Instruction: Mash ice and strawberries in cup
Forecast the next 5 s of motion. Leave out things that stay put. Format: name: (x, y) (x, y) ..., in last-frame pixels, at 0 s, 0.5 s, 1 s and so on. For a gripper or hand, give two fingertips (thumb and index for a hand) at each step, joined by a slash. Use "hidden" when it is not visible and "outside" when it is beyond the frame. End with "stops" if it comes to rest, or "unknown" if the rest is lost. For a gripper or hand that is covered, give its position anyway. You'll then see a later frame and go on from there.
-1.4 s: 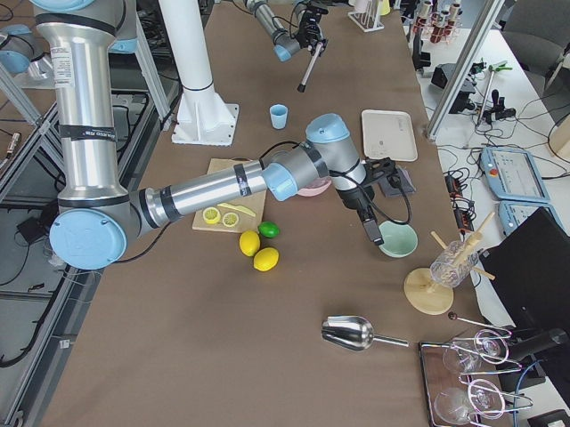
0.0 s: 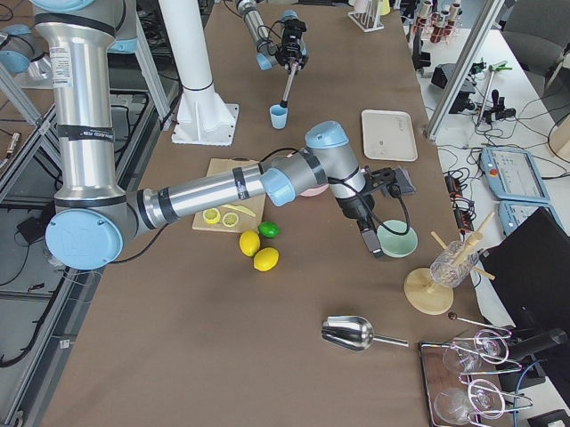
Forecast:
robot's left gripper: (296, 75)/(289, 74) (293, 78)/(286, 77) (293, 80)/(286, 79) (293, 84)/(287, 83) (289, 87)/(283, 86) (290, 81)/(283, 80) (296, 73)/(289, 72) (295, 77)/(289, 76) (293, 77)/(287, 76) (291, 81)/(285, 80) (292, 82)/(285, 82)

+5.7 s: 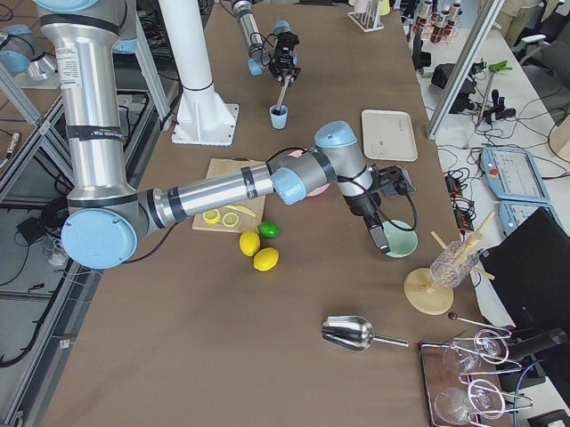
steel muddler with black tip: (282, 95) (285, 89) (287, 83) (300, 64) (317, 40) (334, 16) (337, 6) (333, 5) (327, 12) (322, 21) (317, 24)
reacher tool with green handle: (487, 93) (487, 93) (487, 93) (487, 93) (487, 93) (487, 93) (487, 93) (487, 93) (490, 88) (494, 83) (506, 76)
human hand: outside outside (517, 17)/(513, 20) outside outside outside outside (509, 48)/(500, 53) (518, 45)/(507, 50) (526, 42)/(516, 46) (538, 36)/(528, 41)
robot's left gripper: (289, 87)/(282, 86) (288, 88)/(282, 87) (292, 76)/(286, 74) (322, 60)/(316, 58) (351, 41)/(347, 40) (362, 9)/(360, 8) (349, 1)/(348, 1) (345, 3)/(345, 4) (340, 20)/(339, 22) (333, 26)/(332, 29) (326, 26)/(325, 29)
robot's right gripper: (378, 230)/(387, 252) (378, 229)/(387, 250) (376, 232)/(384, 254) (374, 235)/(382, 257) (376, 232)/(384, 253) (374, 228)/(383, 249) (373, 219)/(383, 239) (374, 214)/(386, 232) (373, 212)/(385, 229) (376, 209)/(389, 225) (376, 210)/(389, 224)

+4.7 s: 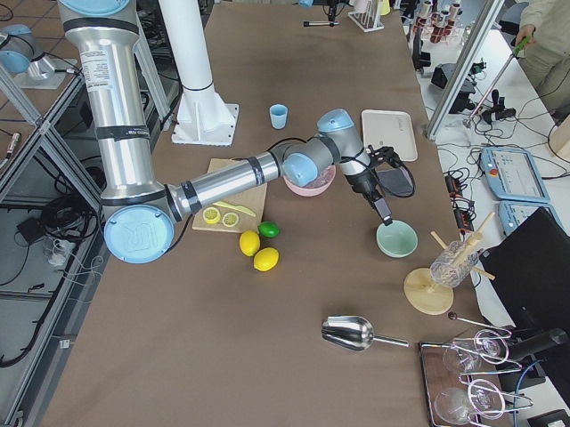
reacher tool with green handle: (495, 81) (511, 74) (527, 68) (526, 64) (518, 62) (510, 60) (511, 67) (509, 72) (507, 76) (505, 78) (504, 80)
human hand: (529, 41)/(518, 44) (543, 34)/(533, 39) (557, 28)/(548, 33) (559, 26)/(550, 33) (559, 27)/(548, 34) (558, 28)/(545, 36) (559, 31)/(547, 40) (558, 31)/(546, 39) (557, 31)/(545, 40) (556, 33)/(544, 43) (555, 35)/(543, 45)
robot's left gripper: (331, 26)/(330, 29) (324, 26)/(323, 29) (320, 26)/(319, 29) (320, 28)/(319, 31) (328, 20)/(326, 28) (347, 2)/(347, 9) outside outside outside/(373, 2) stops
robot's right gripper: (376, 209)/(389, 224) (376, 211)/(388, 225) (375, 212)/(388, 226) (376, 212)/(388, 226) (375, 211)/(387, 226) (372, 213)/(383, 234) (367, 216)/(373, 242) (359, 225)/(363, 252) (359, 225)/(363, 253) (360, 231)/(363, 259) (362, 231)/(366, 259)

